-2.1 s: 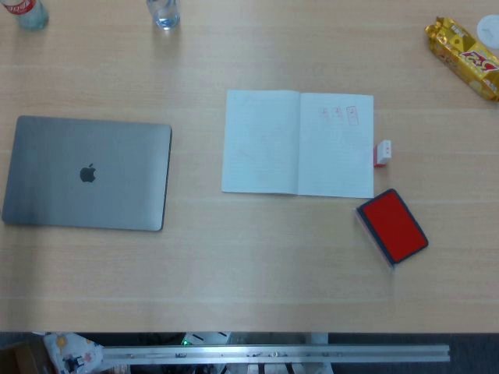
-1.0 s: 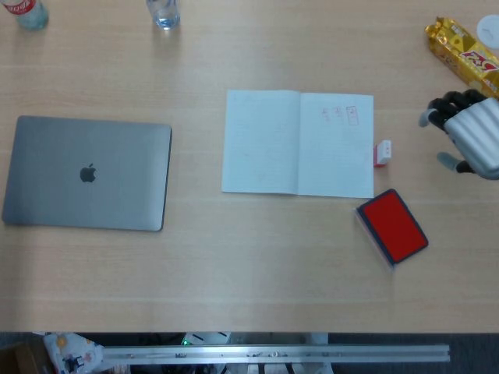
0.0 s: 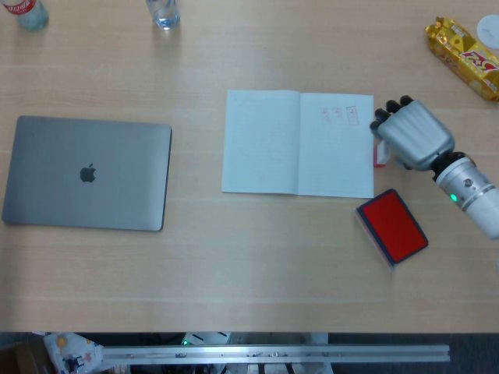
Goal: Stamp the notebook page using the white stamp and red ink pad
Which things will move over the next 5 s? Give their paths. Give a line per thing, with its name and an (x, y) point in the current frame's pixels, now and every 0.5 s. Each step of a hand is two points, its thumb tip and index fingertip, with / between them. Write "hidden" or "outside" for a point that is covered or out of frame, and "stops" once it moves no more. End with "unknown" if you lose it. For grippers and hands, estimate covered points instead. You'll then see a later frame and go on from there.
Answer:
white stamp with red base: (383, 153) (385, 155) (390, 157) (392, 157) (392, 157) (391, 156) (393, 156) (395, 171) (394, 200) (393, 214) (391, 216)
right robot hand: (395, 158)/(377, 137) (396, 162)/(379, 144) (404, 165)/(387, 145) (403, 164)/(389, 145) (401, 163)/(388, 147) (400, 162)/(389, 148) (401, 161)/(391, 149) (404, 174)/(392, 162) (404, 203)/(390, 191) (402, 215)/(387, 203) (400, 217)/(386, 205)

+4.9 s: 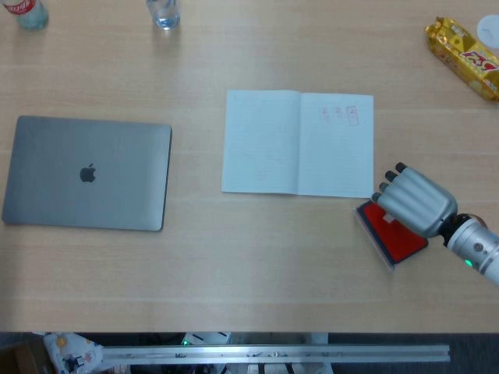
white stamp with red base: (391, 216) (390, 216) (390, 217) (392, 206) (386, 186) (367, 182) (366, 183) (361, 184) (359, 185) (359, 185) (361, 182)
right robot hand: (400, 217)/(386, 205) (399, 217)/(385, 206) (399, 218)/(385, 207) (401, 208)/(388, 196) (397, 190)/(383, 176) (377, 184)/(362, 171) (374, 184)/(359, 172) (370, 185)/(355, 173) (368, 185)/(353, 175) (367, 186)/(352, 175) (371, 183)/(356, 171)

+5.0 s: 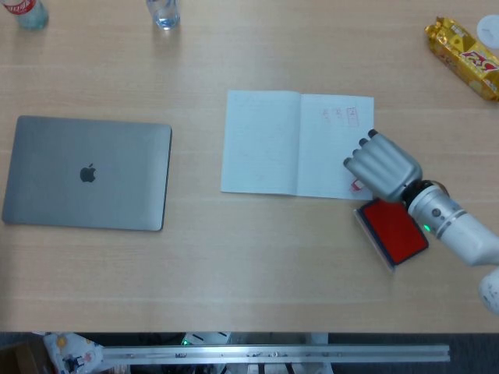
white stamp with red base: (361, 182) (357, 175) (352, 174) (350, 175) (351, 175) (352, 174) (360, 167) (365, 158) (359, 157) stops
right robot hand: (371, 182)/(356, 171) (366, 175)/(352, 164) (360, 175)/(346, 164) (359, 176)/(345, 164) (359, 176)/(346, 164) (361, 175)/(347, 163) (370, 168)/(356, 156) (375, 159)/(362, 146) (368, 158)/(355, 146) stops

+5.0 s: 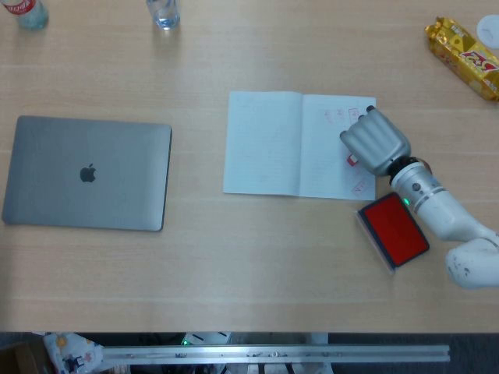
white stamp with red base: (356, 157) (355, 157) (355, 157) (367, 155) (392, 156) (401, 167) stops
right robot hand: (365, 157)/(352, 145) (363, 158)/(350, 146) (363, 158)/(350, 146) (375, 156)/(362, 144) (401, 158)/(388, 144) (410, 169)/(398, 155) (408, 171)/(397, 157) (407, 171)/(395, 156) (406, 171)/(392, 152) (421, 167)/(405, 145) (473, 146)/(468, 128)

